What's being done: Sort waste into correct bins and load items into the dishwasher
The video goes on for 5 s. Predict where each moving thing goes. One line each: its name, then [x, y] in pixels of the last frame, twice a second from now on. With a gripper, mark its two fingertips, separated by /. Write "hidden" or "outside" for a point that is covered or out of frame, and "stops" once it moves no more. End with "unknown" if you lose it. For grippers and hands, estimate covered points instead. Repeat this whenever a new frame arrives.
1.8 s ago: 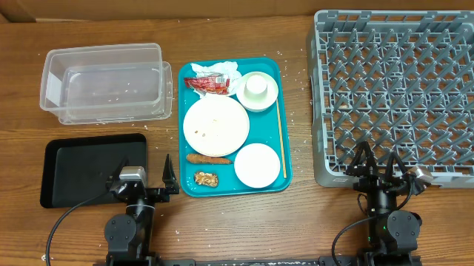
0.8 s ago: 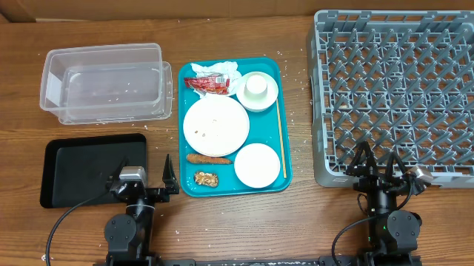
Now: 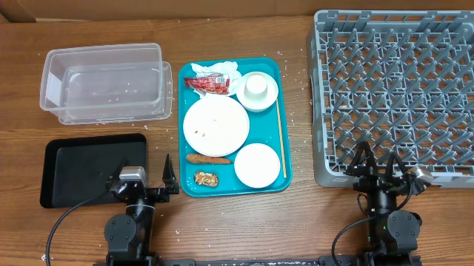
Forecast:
robot's left gripper: [129, 157]/[167, 156] [129, 157]/[167, 156] [129, 157]/[167, 156] [129, 157]/[168, 156] [129, 157]/[167, 156] [129, 157]/[167, 156] [145, 149]/[179, 154] [156, 147]/[186, 155] [172, 115]/[204, 118] [212, 151]/[249, 163] [232, 157]/[267, 171]

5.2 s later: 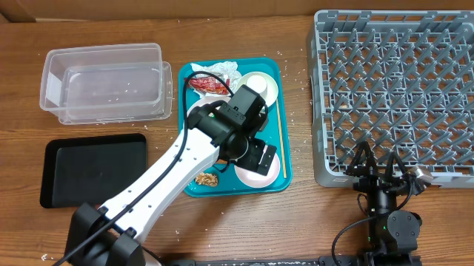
robot's left gripper: [233, 154]/[269, 165] [222, 137]/[258, 146] [227, 148]/[254, 155] [230, 154]/[249, 159] [226, 146]/[248, 152] [230, 116]/[252, 117] [236, 122]/[256, 123] [238, 126]/[254, 126] [243, 130]/[254, 130] [245, 130]/[254, 131] [246, 129]/[248, 129]

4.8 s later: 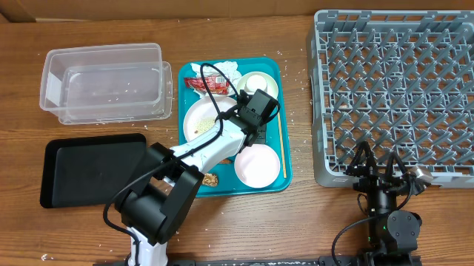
large white plate: [216, 126] [214, 126] [212, 128] [205, 130] [174, 135] [143, 140] [116, 145] [115, 149] [117, 152] [117, 151] [122, 147]
carrot: [208, 159] [208, 160] [208, 165] stops
robot's left gripper: [244, 129]/[250, 129] [245, 129]/[245, 129] [246, 130]/[247, 130] [243, 129]/[243, 129] [228, 134]/[228, 134] [186, 123]/[187, 122] [152, 126]/[152, 126] [140, 127]/[140, 127] [148, 127]/[149, 127] [144, 129]/[144, 128] [140, 125]/[140, 125]

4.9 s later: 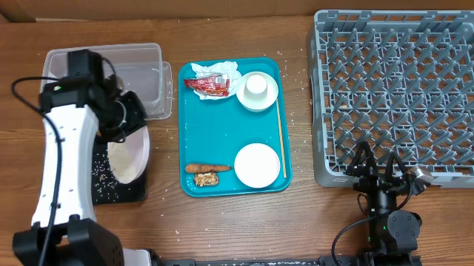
large white plate: [123, 147] [119, 148] [114, 148] [109, 149] [112, 148] [113, 148] [112, 149] [114, 147] [123, 141] [153, 135] [196, 127]
robot's left gripper: [144, 124]/[144, 124] [126, 125]/[126, 125] [118, 124]/[118, 123] [104, 126]/[104, 126] [105, 124]/[106, 124] [105, 122]/[106, 122] [109, 126]/[109, 126] [113, 125]/[113, 125] [119, 122]/[119, 122] [174, 123]/[174, 123] [232, 122]/[232, 122]

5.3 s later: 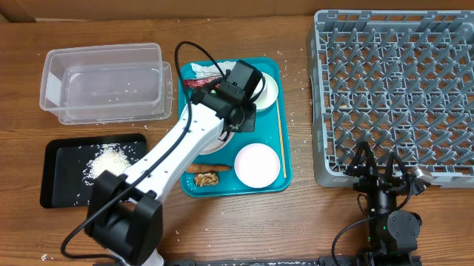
robot's left gripper: [237, 120]/[238, 120] [233, 121]/[242, 122] [212, 117]/[251, 120] [202, 71]/[234, 66] [201, 64]/[230, 63] [202, 69]/[229, 68] [207, 82]/[227, 82] [220, 84]/[220, 84] [217, 59]/[217, 59] [200, 86]/[225, 83] [189, 91]/[207, 75]

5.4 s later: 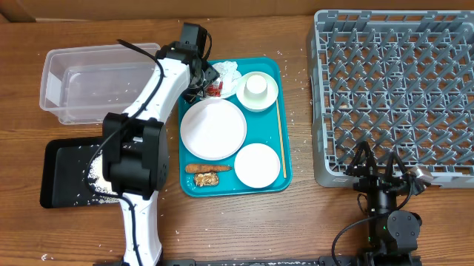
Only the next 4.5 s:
red snack wrapper: [203, 86] [202, 77] [201, 69] [147, 59] [113, 84] stops
crumpled white napkin: [216, 76] [216, 76] [216, 76] [216, 76] [216, 76] [216, 76] [216, 76] [216, 76] [197, 55] [177, 33]
robot's left gripper: [194, 95]/[210, 79] [204, 88]/[204, 88] [199, 67]/[199, 67] [137, 60]/[137, 59] [106, 78]/[126, 52] [176, 72]/[200, 56] [210, 85]/[232, 70] [214, 86]/[226, 78] [217, 81]/[217, 81] [196, 44]/[196, 44]

